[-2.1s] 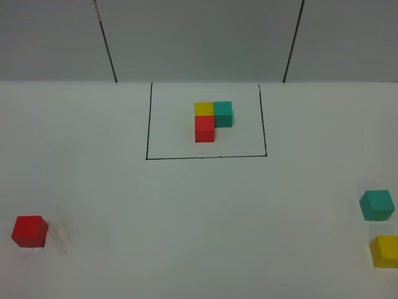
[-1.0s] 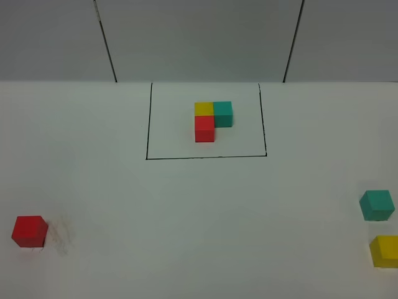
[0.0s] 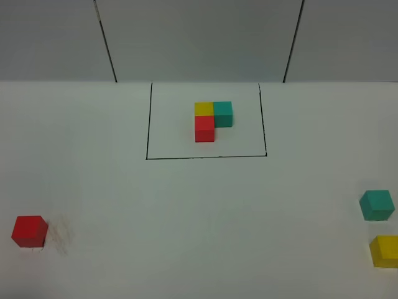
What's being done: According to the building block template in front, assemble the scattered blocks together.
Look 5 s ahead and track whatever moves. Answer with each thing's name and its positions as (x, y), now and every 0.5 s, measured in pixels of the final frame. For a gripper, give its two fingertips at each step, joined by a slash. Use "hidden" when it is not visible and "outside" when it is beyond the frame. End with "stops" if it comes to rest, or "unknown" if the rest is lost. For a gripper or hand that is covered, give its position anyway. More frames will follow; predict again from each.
left gripper: outside outside outside outside outside (11, 201)/(9, 212) (15, 203)/(13, 215) (18, 199)/(15, 214) (22, 189)/(19, 212) (28, 167)/(27, 210) (28, 174)/(23, 225)

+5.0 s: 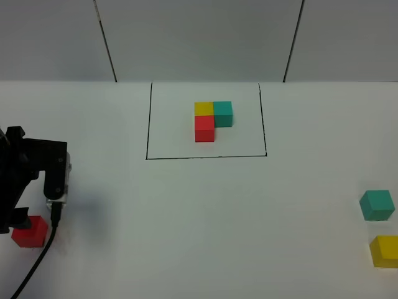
left gripper: (29, 173)/(25, 224) (24, 183)/(14, 237) (27, 183)/(21, 228) (28, 188)/(22, 231) (32, 194)/(22, 241) (36, 201)/(25, 246) (39, 207)/(27, 251) (39, 208)/(28, 248) (39, 210)/(29, 248) (37, 215)/(28, 247) (35, 221)/(27, 247)

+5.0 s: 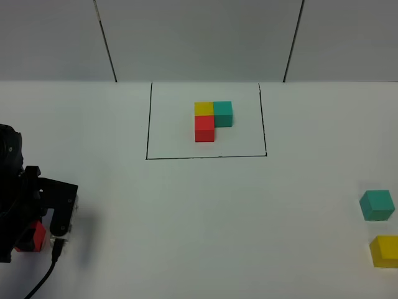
red block: (29, 236) (42, 220) (56, 203) (87, 193) (142, 187) (171, 190) (177, 213) (182, 219) (180, 221) (182, 221) (181, 226)
left gripper: (35, 222)/(27, 247) (43, 209)/(41, 232) (50, 195)/(55, 217) (78, 188)/(99, 203) (129, 178)/(156, 186) (157, 186)/(185, 188) (163, 210)/(191, 211) (168, 217)/(196, 220) (166, 219)/(194, 222) (168, 220)/(196, 221) (167, 225)/(195, 227)

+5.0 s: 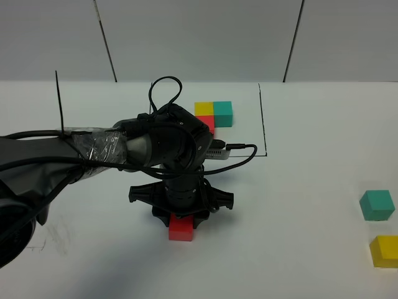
left gripper: (167, 225)/(195, 227) (167, 225)/(195, 227) (167, 226)/(195, 227) (167, 225)/(195, 227) (168, 225)/(196, 226) (164, 224)/(200, 226) (157, 224)/(206, 227) (129, 207)/(196, 211) (65, 158)/(157, 165) (2, 122)/(90, 137) (0, 118)/(25, 140)

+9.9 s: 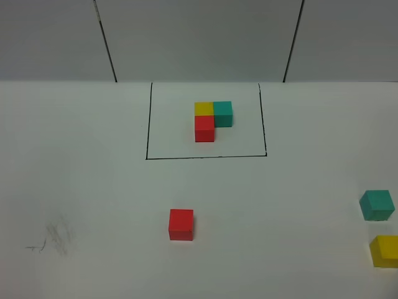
right gripper: outside outside outside outside outside (397, 246)/(397, 246) (384, 244)/(397, 244) (368, 247)/(397, 247) (361, 250)/(397, 250) (360, 253)/(397, 253) (362, 258)/(397, 258)

